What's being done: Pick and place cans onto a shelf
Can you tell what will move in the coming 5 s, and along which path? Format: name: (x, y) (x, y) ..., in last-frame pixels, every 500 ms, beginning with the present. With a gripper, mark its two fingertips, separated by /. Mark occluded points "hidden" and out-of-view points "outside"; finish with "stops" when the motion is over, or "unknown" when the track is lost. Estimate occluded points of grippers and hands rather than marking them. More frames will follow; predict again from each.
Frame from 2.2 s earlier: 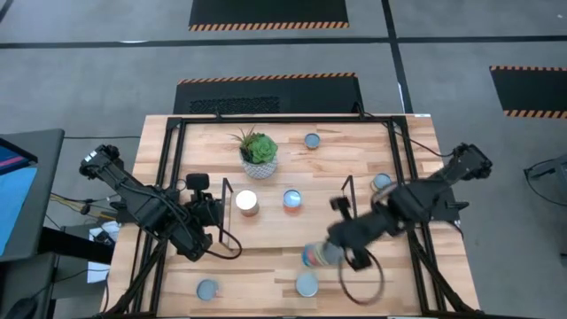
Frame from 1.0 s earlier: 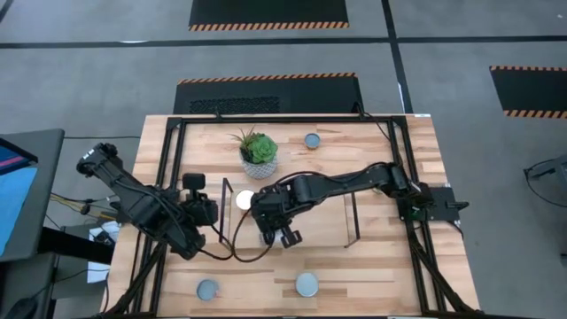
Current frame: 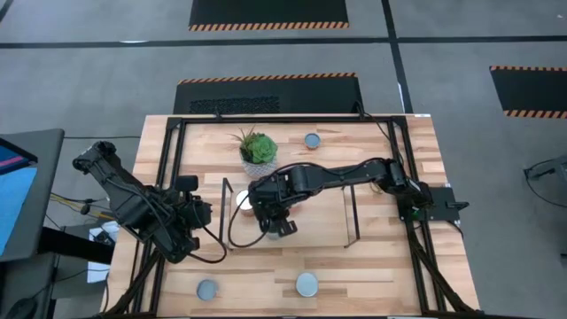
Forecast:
large can with colorful label: (273, 228) (271, 229) (267, 230) (253, 231) (249, 231) (248, 232) stops
robot's right gripper: (268, 217)/(267, 212) (286, 220)/(284, 212) (290, 221)/(289, 215) (278, 225)/(277, 220) (263, 238)/(262, 232) (264, 237)/(263, 231) (255, 236)/(254, 230) (274, 220)/(273, 214) (262, 200)/(261, 195) stops

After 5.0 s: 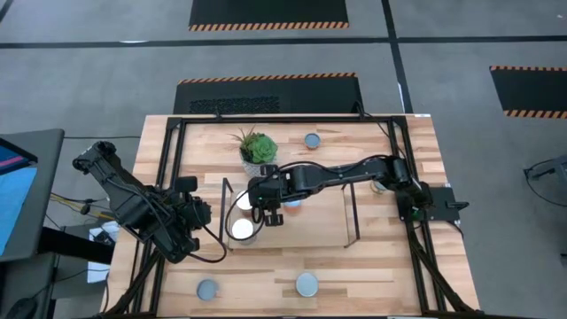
large can with green label: (307, 284) (307, 284) (307, 284) (307, 284) (307, 284) (307, 284) (307, 284) (307, 284) (304, 283) (295, 274) (276, 237)
robot's left gripper: (210, 207)/(210, 212) (210, 207)/(210, 211) (209, 209)/(209, 212) (223, 219)/(223, 224) stops
robot's right gripper: (259, 201)/(259, 195) (257, 204)/(257, 199) (302, 213)/(302, 207) (327, 255)/(325, 248) (310, 270)/(308, 262) (307, 281)/(305, 269) (307, 280)/(305, 269) (307, 283)/(305, 272) (304, 275)/(304, 273) (292, 267)/(292, 266) (277, 228)/(277, 227)

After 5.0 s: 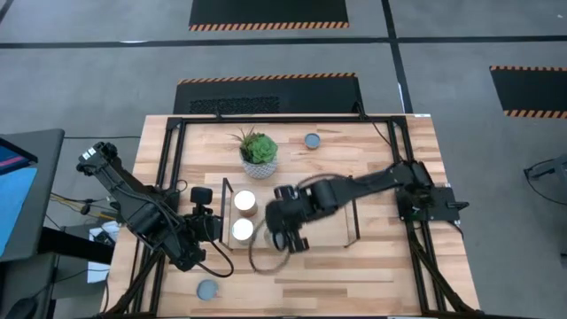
large can with green label: (276, 237) (273, 211) (272, 218) (272, 227) (271, 231) (271, 231) (271, 231) (271, 231) (273, 232) (271, 232) (268, 231)
robot's right gripper: (277, 228)/(277, 227) (269, 202)/(268, 201) (271, 209)/(271, 208) (272, 215)/(272, 214) (272, 222)/(272, 221) (271, 221)/(271, 220) (272, 223)/(272, 220) (269, 221)/(269, 217) (292, 236)/(291, 232) (281, 233)/(280, 229) (281, 231)/(281, 227)

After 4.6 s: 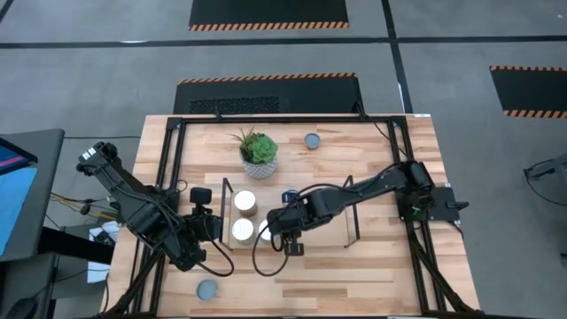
short can with pink label: (207, 289) (207, 289) (207, 289) (207, 289) hidden hidden hidden hidden hidden (317, 217) (318, 225)
robot's left gripper: (222, 219)/(222, 223) (222, 219)/(222, 223) (213, 241)/(213, 245) (212, 278)/(212, 282) (203, 281)/(203, 287) (204, 282)/(204, 285) (221, 287)/(221, 287) (267, 258)/(267, 258) (301, 230)/(301, 230) (319, 208)/(319, 208) (319, 220)/(319, 220)
robot's right gripper: (280, 232)/(280, 228) (288, 230)/(288, 226) (333, 251)/(333, 247) (345, 264)/(345, 260) (338, 254)/(338, 250) (336, 251)/(336, 247) (337, 252)/(337, 247) (352, 259)/(353, 255) (365, 273)/(366, 269) (366, 276)/(367, 272) (380, 285)/(381, 281)

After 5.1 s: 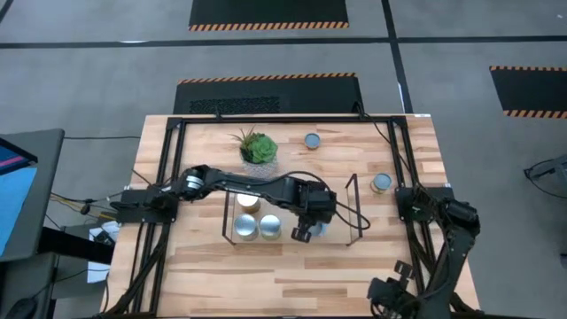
short can with pink label: (317, 225) (315, 217) (316, 219) hidden (321, 206) stops
robot's left gripper: (316, 218)/(316, 218) (313, 207)/(313, 207) (316, 210)/(316, 211) (324, 210)/(322, 213) (303, 177)/(301, 182) (222, 156)/(223, 161) (223, 182)/(224, 187) (227, 173)/(228, 177) stops
robot's right gripper: (382, 286)/(383, 282) (383, 288)/(385, 284) (383, 288)/(384, 284) (382, 289)/(384, 285) (380, 287)/(382, 283) (346, 268)/(347, 264) (341, 179)/(342, 178) (340, 97)/(343, 94) (313, 104)/(314, 102) (305, 135)/(306, 131) (309, 143)/(310, 139)

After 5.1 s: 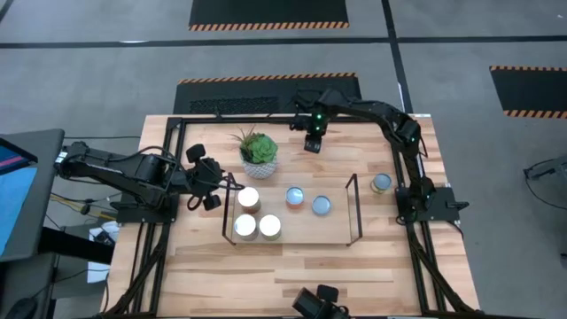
robot's right gripper: (309, 145)/(310, 141) (308, 151)/(309, 146) (310, 154)/(310, 153) (313, 155)/(313, 155) (315, 182)/(315, 181) (324, 222)/(324, 222) (323, 237)/(323, 237) (324, 240)/(324, 240) (321, 240)/(321, 239) stops

